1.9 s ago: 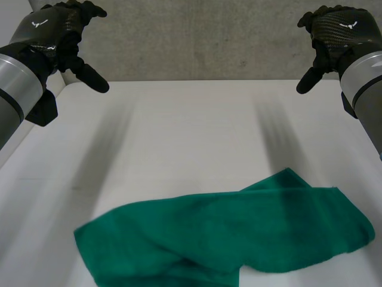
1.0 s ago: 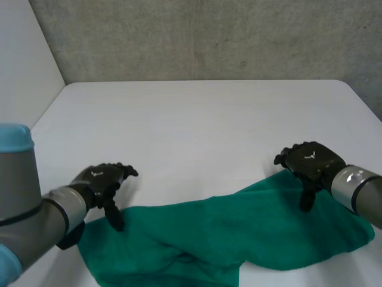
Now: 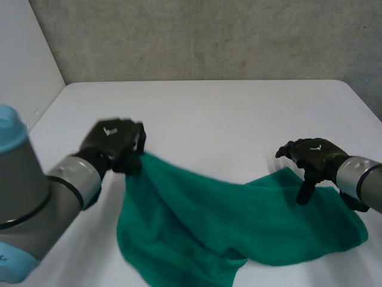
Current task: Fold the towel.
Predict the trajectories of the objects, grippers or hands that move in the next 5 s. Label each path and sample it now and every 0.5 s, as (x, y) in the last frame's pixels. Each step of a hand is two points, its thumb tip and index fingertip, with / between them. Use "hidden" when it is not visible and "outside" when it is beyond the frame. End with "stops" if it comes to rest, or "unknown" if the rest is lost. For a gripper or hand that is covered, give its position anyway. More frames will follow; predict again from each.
green towel: (226, 222) (207, 117) (198, 98) (194, 137) (191, 153) (189, 153) (189, 150) (190, 146) (191, 141) (195, 91) (199, 30)
left robot hand: (137, 167)/(140, 152) outside outside (131, 194)/(141, 159) (121, 208)/(127, 176) (107, 199)/(111, 174) (99, 182)/(103, 161) (95, 175)/(100, 155) (90, 168)/(96, 149) outside outside
right robot hand: (301, 202)/(278, 155) (298, 64)/(284, 46) (286, 60)/(276, 51) (268, 146)/(257, 132) (261, 182)/(250, 166) (268, 172)/(254, 146) (285, 156)/(271, 127) (304, 139)/(294, 119) (323, 122)/(318, 112) outside outside

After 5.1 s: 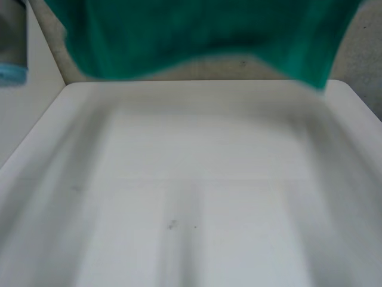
green towel: (200, 18) (206, 94) (210, 181) (215, 176) (217, 173) (228, 173) (254, 178) (210, 181) (209, 181) (203, 182) (198, 183)
left robot hand: outside (94, 116)/(95, 105) (87, 221)/(103, 201) (119, 157)/(131, 135) (124, 157)/(141, 122) (124, 157)/(145, 113) (118, 158)/(139, 111) (117, 166)/(137, 116) (142, 158)/(162, 105) (157, 154)/(172, 97) (167, 150)/(177, 90)
right robot hand: outside (313, 118)/(308, 108) (349, 213)/(328, 193) (335, 166)/(320, 148) (327, 182)/(311, 149) (336, 173)/(321, 138) (369, 127)/(359, 108) (185, 193)/(166, 172) (257, 200)/(237, 154) (247, 179)/(228, 129) (242, 158)/(226, 104)

